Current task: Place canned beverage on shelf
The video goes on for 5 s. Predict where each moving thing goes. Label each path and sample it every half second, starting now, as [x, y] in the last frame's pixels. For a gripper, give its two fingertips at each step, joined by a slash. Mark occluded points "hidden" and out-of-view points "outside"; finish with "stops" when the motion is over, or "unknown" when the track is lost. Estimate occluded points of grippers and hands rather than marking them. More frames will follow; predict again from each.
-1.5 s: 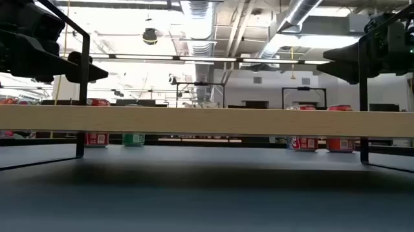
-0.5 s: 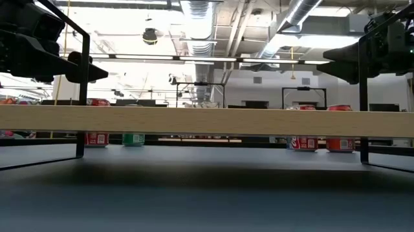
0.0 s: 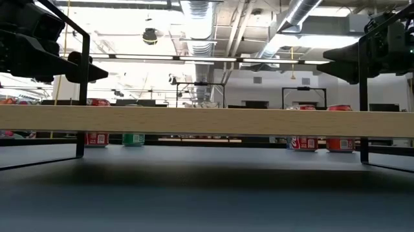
left gripper: [108, 74]/[78, 67] [105, 82]/[85, 59] [103, 88]/[91, 49] [109, 67]/[97, 28] [114, 47]/[103, 7] outside outside outside outside outside outside
right gripper: [316, 68]/[323, 55] [316, 68]/[323, 55] [317, 67]/[323, 53] [320, 55]/[327, 34] [324, 44]/[331, 14] outside outside outside outside outside outside

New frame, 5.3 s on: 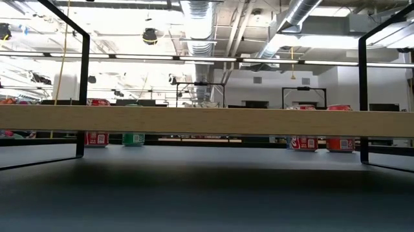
red Coca-Cola can: hidden hidden hidden hidden hidden hidden hidden hidden [379, 61] [303, 57] [239, 43]
right gripper: outside outside outside outside outside outside outside outside [369, 50]/[376, 47] [300, 46]/[303, 43] [241, 34]/[245, 27]

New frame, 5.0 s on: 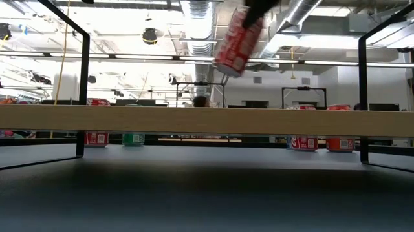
red Coca-Cola can: [239, 43] [184, 35] [140, 29] [135, 33] [132, 48] [127, 53] [123, 58] [120, 59] [118, 59] [117, 59] [108, 58]
right gripper: [241, 34]/[245, 27] [190, 26]/[194, 18] [149, 20]/[155, 12] [147, 25]/[157, 19] [141, 39]/[155, 36] [134, 42]/[149, 40] [126, 45]/[143, 44] [122, 44]/[139, 43] [119, 43]/[135, 41] [117, 43]/[132, 42] [109, 42]/[123, 41]

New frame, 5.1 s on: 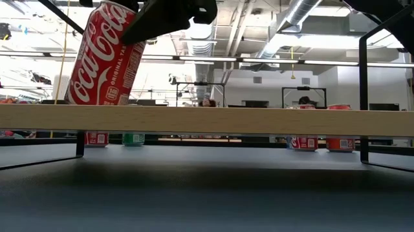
red Coca-Cola can: [106, 58] [114, 61] [115, 63] [112, 65] stops
right gripper: [107, 42]/[121, 41] [112, 37]/[126, 40] [115, 31]/[132, 37] [138, 27]/[150, 32] [191, 25]/[194, 25] [244, 17]/[248, 16] [285, 44]/[290, 47] [291, 81]/[298, 82] [294, 101]/[301, 100] [299, 111]/[305, 111] [301, 117]/[307, 117]

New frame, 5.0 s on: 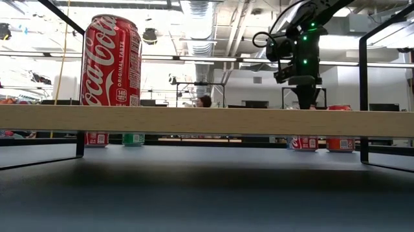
red Coca-Cola can: [305, 128] [302, 126] [276, 93] [238, 22] [190, 2] [148, 3] [128, 17] [107, 31] [130, 38] [150, 44] [154, 46]
right gripper: [301, 117]/[307, 117] [299, 113]/[303, 113] [279, 79]/[283, 78] [259, 15]/[263, 10] outside outside outside outside outside [164, 13]/[184, 8] [162, 15]/[180, 10]

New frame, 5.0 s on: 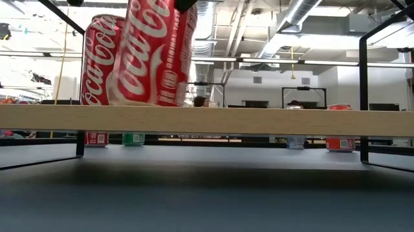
red Coca-Cola can: [154, 46] [164, 48] stops

